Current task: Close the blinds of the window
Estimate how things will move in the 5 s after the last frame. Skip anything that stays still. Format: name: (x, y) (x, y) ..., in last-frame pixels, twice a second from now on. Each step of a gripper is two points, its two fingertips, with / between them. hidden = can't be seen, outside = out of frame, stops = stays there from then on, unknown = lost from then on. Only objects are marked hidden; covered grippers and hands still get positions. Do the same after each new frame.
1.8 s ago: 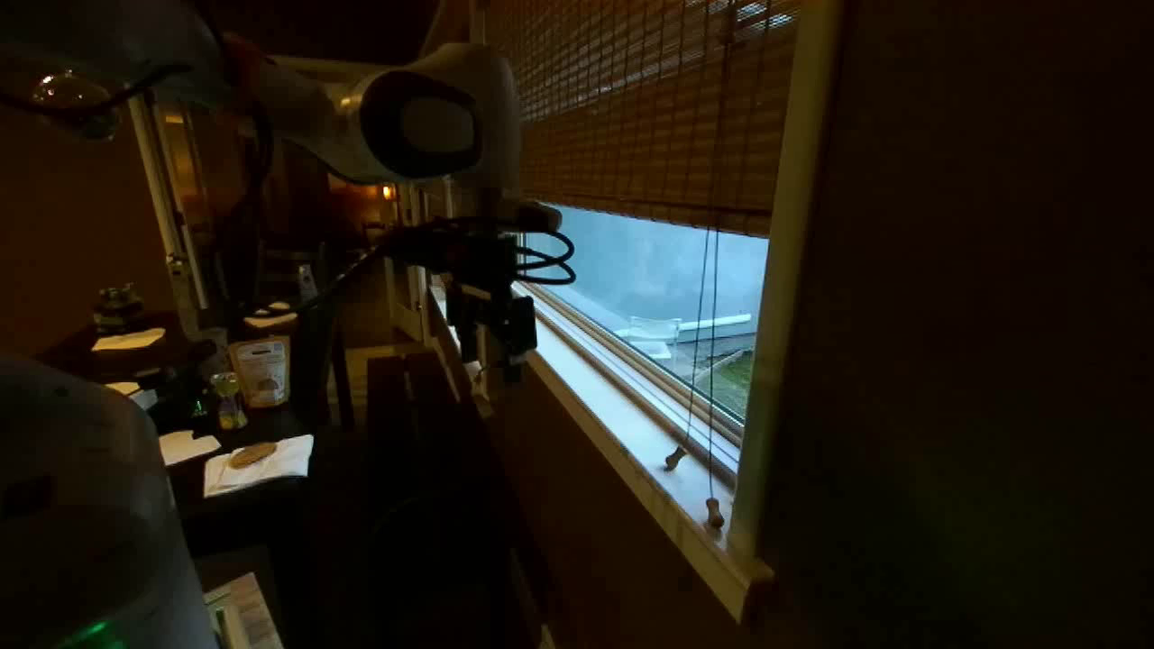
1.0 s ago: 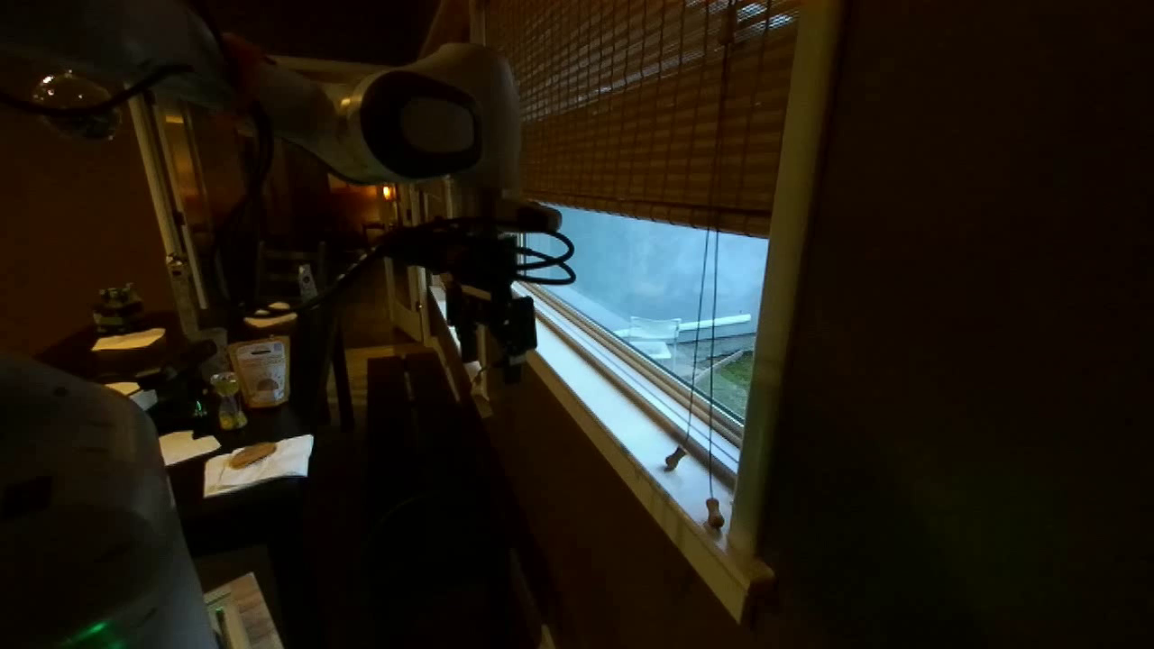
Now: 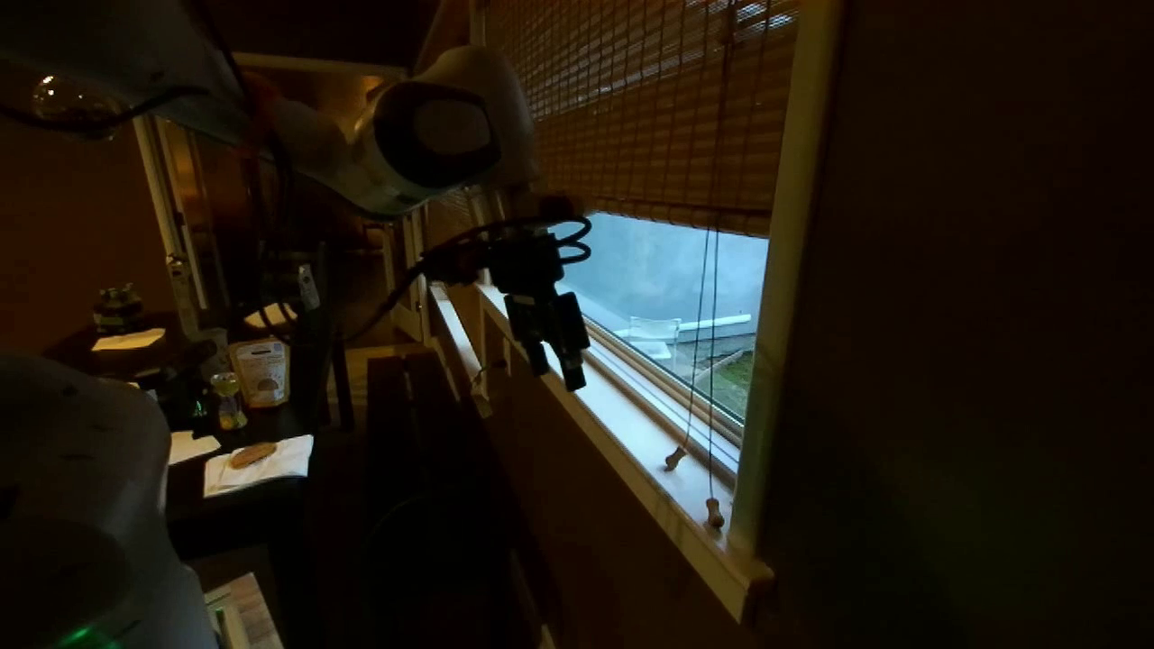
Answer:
blind pull cords with wooden tassels: (707, 299) (707, 299) (707, 299) (707, 299) (707, 299) (705, 296) (698, 290) (657, 262) (615, 235) (583, 210) (570, 195)
black robot gripper: (541, 373)/(577, 388) (605, 378)/(643, 399) (634, 373)/(670, 394) (659, 368)/(695, 387) (685, 362)/(719, 380) (695, 364)/(715, 375) (697, 362)/(704, 366) (652, 334)/(659, 337) (607, 306)/(613, 309) (569, 278)/(575, 281) (550, 254)/(557, 258)

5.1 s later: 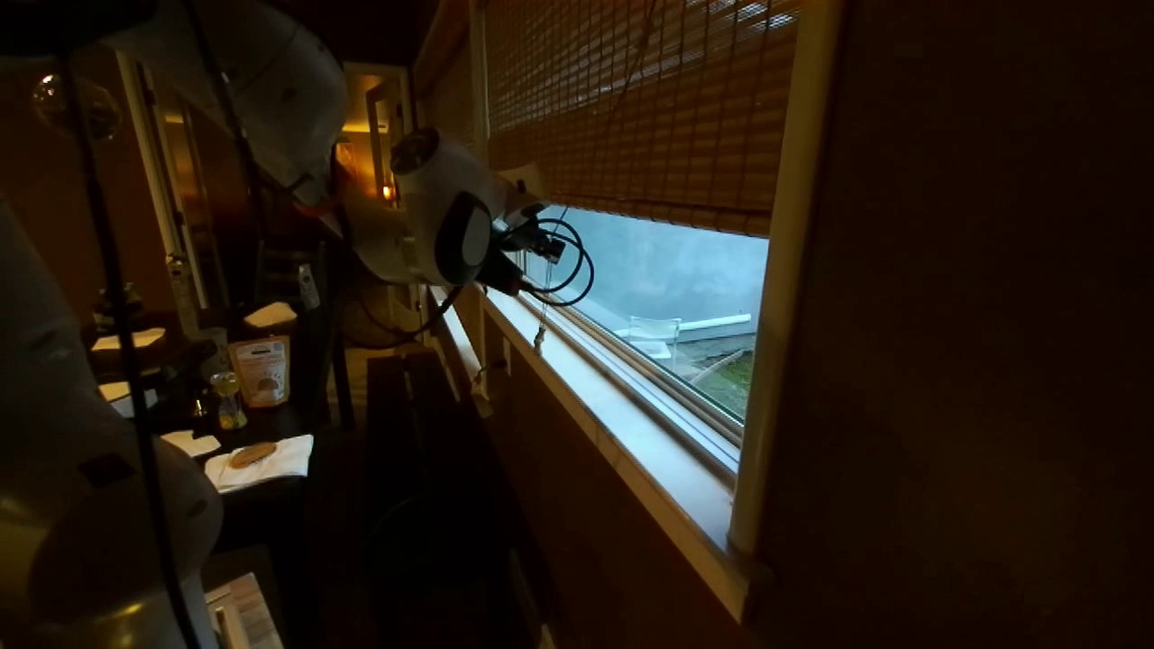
bamboo window blind: (642, 108) (642, 108) (642, 108) (642, 109) (642, 115) (642, 125) (642, 141) (642, 163) (642, 184) (642, 197) (642, 198)
blind pull cords with wooden tassels: (570, 195) (526, 177) (498, 172) (498, 187) (525, 175) (550, 165) (567, 152) (562, 129) (557, 108) (561, 92) (554, 92)
black robot gripper: (550, 254)/(557, 258) (503, 235)/(510, 239) (474, 235)/(481, 238) (476, 260)/(484, 264) (508, 245)/(515, 248) (538, 224)/(545, 227) (558, 189)/(565, 193) (554, 135)/(561, 139) (553, 85)/(560, 89) (557, 50)/(564, 54) (549, 63)/(563, 68)

